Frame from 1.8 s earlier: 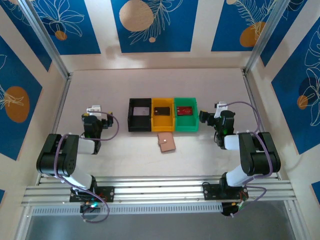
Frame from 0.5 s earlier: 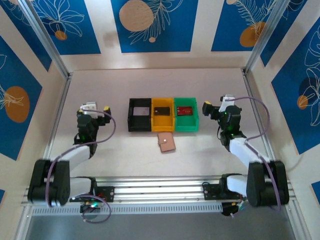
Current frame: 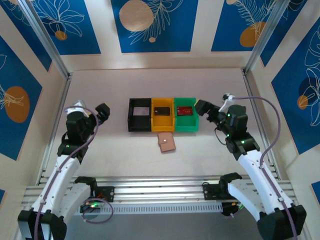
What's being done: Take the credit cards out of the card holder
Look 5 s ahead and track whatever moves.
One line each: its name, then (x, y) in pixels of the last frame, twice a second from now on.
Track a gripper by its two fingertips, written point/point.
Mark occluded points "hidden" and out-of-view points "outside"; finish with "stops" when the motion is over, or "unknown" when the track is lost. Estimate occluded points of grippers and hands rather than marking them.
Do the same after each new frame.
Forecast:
robot's left gripper: (91, 113)/(104, 104) (109, 138)/(125, 133) (123, 146)/(139, 144) (128, 148)/(145, 145) (127, 150)/(143, 146) (131, 147)/(147, 144) (148, 141)/(165, 141) (150, 146)/(167, 138) (158, 146)/(168, 139) (158, 149)/(168, 142) (159, 147)/(165, 142)
robot's right gripper: (202, 99)/(214, 106) (175, 135)/(190, 137) (175, 141)/(187, 142) (169, 144)/(179, 145) (163, 146)/(174, 146) (166, 138)/(176, 139) (178, 136)/(188, 138) (184, 138)/(194, 140) (186, 140)/(195, 142) (188, 143)/(197, 144) (189, 145)/(198, 146)

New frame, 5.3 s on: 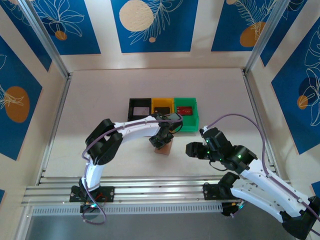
pink leather card holder: (163, 145) (161, 146) (158, 150) (161, 151) (162, 150) (162, 149) (162, 150) (163, 151) stops
robot's left gripper: (161, 146)/(164, 143) (160, 147)/(160, 147) (158, 151)/(158, 150) (160, 151)/(160, 151) (159, 149)/(159, 149) (159, 147)/(159, 147) (156, 149)/(156, 149) stops
robot's right gripper: (189, 146)/(198, 148) (187, 148)/(196, 150) (179, 151)/(187, 153) (175, 152)/(183, 153) (173, 152)/(181, 153) (172, 151)/(178, 153) (167, 148)/(172, 150) (163, 147)/(167, 148) (164, 146)/(168, 148) (163, 144)/(168, 146) (160, 146)/(165, 148)

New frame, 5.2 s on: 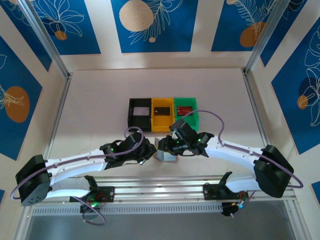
robot's left gripper: (157, 150)/(157, 150) (160, 150)/(160, 150) (162, 150)/(162, 150) (161, 151)/(161, 151) (153, 159)/(153, 159) (149, 157)/(149, 157) (150, 157)/(150, 157) (150, 157)/(150, 157) (150, 157)/(150, 157) (142, 154)/(150, 151) (134, 151)/(146, 147)
robot's right gripper: (159, 145)/(164, 148) (162, 144)/(166, 146) (160, 141)/(163, 144) (163, 142)/(165, 145) (172, 144)/(175, 147) (170, 147)/(175, 151) (172, 144)/(178, 148) (170, 145)/(176, 147) (167, 146)/(172, 148) (158, 144)/(163, 146) (159, 144)/(164, 146)

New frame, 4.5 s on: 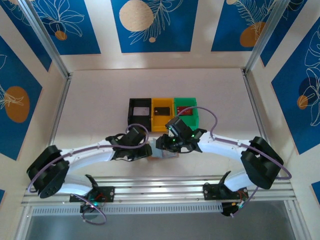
robot's left gripper: (142, 154)/(150, 152) (134, 151)/(146, 147) (137, 156)/(150, 151) (137, 158)/(150, 154) (137, 158)/(150, 155) (136, 159)/(150, 156) (136, 159)/(150, 156) (136, 159)/(150, 157) (137, 159)/(150, 156) (137, 159)/(150, 156) (125, 156)/(139, 153)
robot's right gripper: (158, 144)/(163, 145) (158, 144)/(164, 146) (168, 143)/(174, 145) (170, 144)/(176, 146) (167, 147)/(173, 148) (163, 147)/(169, 148) (166, 147)/(172, 148) (166, 148)/(172, 149) (165, 147)/(168, 147) (157, 146)/(161, 146) (150, 148)/(156, 149)

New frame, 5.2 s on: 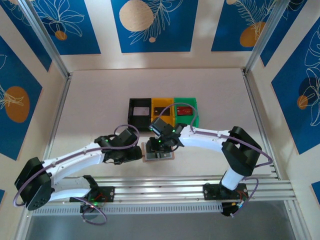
black credit card: (151, 151) (151, 151) (151, 151) (152, 151) (152, 151) (153, 150) (154, 150) (157, 149) (161, 148) (163, 147) (158, 153)
robot's left gripper: (125, 158)/(139, 154) (129, 157)/(143, 154) (130, 159)/(144, 156) (130, 160)/(144, 157) (130, 161)/(144, 159) (130, 162)/(144, 160) (130, 162)/(144, 160) (130, 161)/(144, 160) (130, 160)/(144, 158) (130, 148)/(145, 147) (142, 147)/(154, 148)
robot's right gripper: (150, 148)/(157, 149) (158, 145)/(162, 146) (155, 146)/(159, 147) (156, 148)/(160, 149) (156, 149)/(160, 149) (157, 149)/(158, 149) (158, 149)/(158, 149) (162, 147)/(162, 147) (166, 146)/(167, 146) (169, 144)/(169, 144) (163, 149)/(163, 149)

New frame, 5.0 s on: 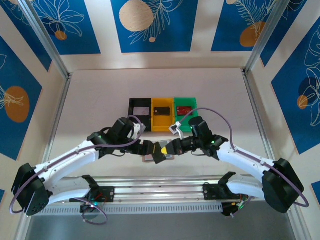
black credit card: (158, 153) (154, 160) (155, 160) (152, 155) (149, 149) (147, 147) (146, 147) (146, 145) (147, 143) (150, 142) (162, 134)
robot's left gripper: (142, 147)/(154, 148) (152, 149)/(157, 149) (155, 149)/(155, 149) (150, 144)/(150, 144) (144, 139)/(144, 139) (141, 140)/(141, 140) (140, 139)/(140, 139) (140, 138)/(140, 138) (140, 136)/(141, 136) (142, 141)/(143, 138) (130, 137)/(140, 132)
robot's right gripper: (163, 149)/(163, 149) (160, 154)/(160, 154) (160, 155)/(160, 155) (163, 147)/(166, 147) (155, 155)/(159, 154) (150, 151)/(154, 151) (151, 148)/(153, 148) (151, 146)/(153, 146) (152, 142)/(154, 142) (154, 139)/(154, 139) (173, 127)/(173, 127)

